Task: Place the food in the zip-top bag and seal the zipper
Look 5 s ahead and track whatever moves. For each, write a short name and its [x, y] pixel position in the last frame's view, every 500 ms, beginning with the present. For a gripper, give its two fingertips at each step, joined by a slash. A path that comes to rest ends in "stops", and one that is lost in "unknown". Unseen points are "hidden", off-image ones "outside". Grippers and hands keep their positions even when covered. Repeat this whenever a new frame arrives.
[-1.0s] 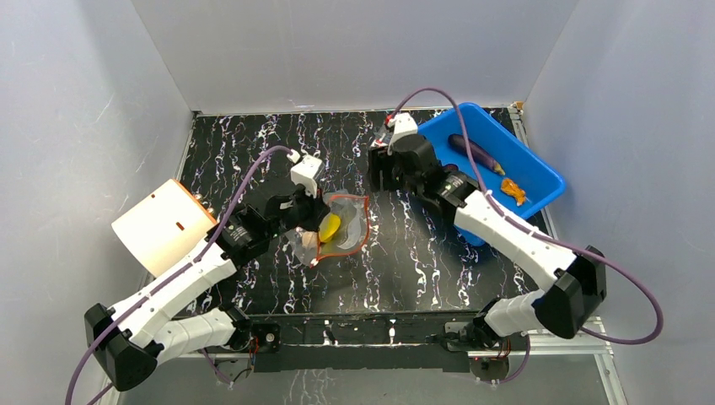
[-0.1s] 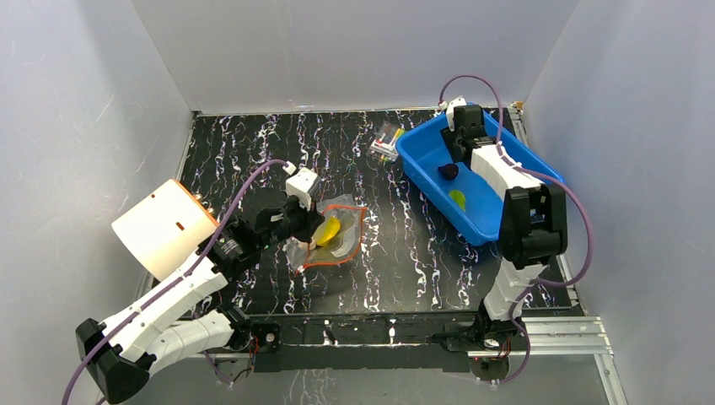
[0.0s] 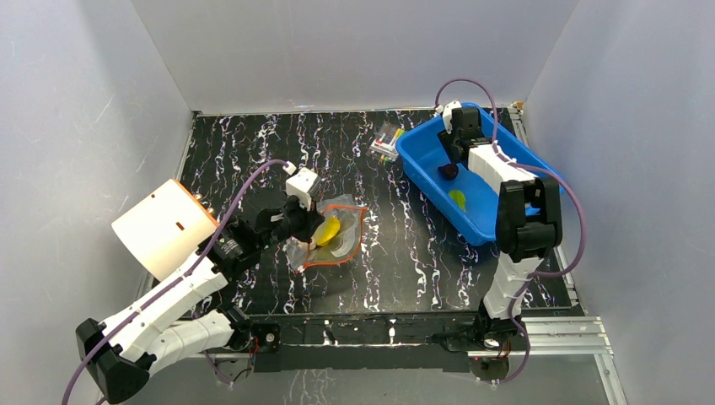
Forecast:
purple eggplant: hidden hidden hidden hidden hidden hidden hidden [456, 121] [417, 146] [385, 174] [364, 212]
robot's right gripper: [460, 152]/[475, 145] [459, 140]/[473, 131] [455, 145]/[469, 135] [455, 148]/[467, 138] [456, 148]/[467, 139] [459, 148]/[471, 141] [465, 129]/[479, 122] [436, 126]/[450, 117] [394, 160]/[403, 146] [370, 197]/[370, 177] [353, 243]/[346, 221]

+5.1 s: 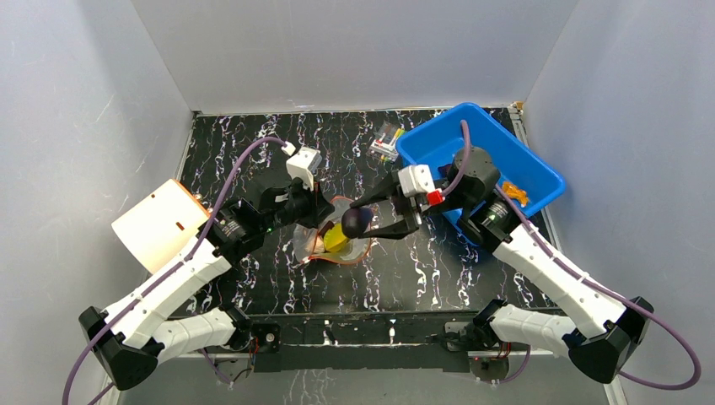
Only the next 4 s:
purple eggplant: [360, 220] [348, 232] [343, 236] [341, 238] hidden hidden [339, 242] [332, 236] [312, 210]
clear zip-top bag with orange zipper: [334, 232] [339, 235] [342, 235] [345, 233] [351, 230] [352, 231] [345, 230] [336, 223] [316, 201]
yellow toy fruit: [336, 237] [347, 246] [351, 247] [353, 246] hidden hidden [360, 239] [350, 230] [318, 196]
pale peach-coloured food piece: [315, 244] [323, 251] [327, 252] [330, 253] hidden hidden hidden hidden hidden
robot's left gripper: [334, 207]/[334, 207] [336, 208]/[336, 208] [337, 211]/[337, 211] [338, 213]/[338, 213] [338, 213]/[338, 213] [333, 210]/[333, 210] [327, 206]/[327, 206] [316, 186]/[316, 186] [302, 176]/[302, 176]
robot's right gripper: [357, 235]/[351, 214] [344, 249]/[337, 229] [345, 250]/[339, 233] [341, 246]/[337, 229] [341, 242]/[339, 226] [342, 247]/[340, 223] [335, 242]/[336, 217] [344, 190]/[363, 164] [384, 149]/[408, 142]

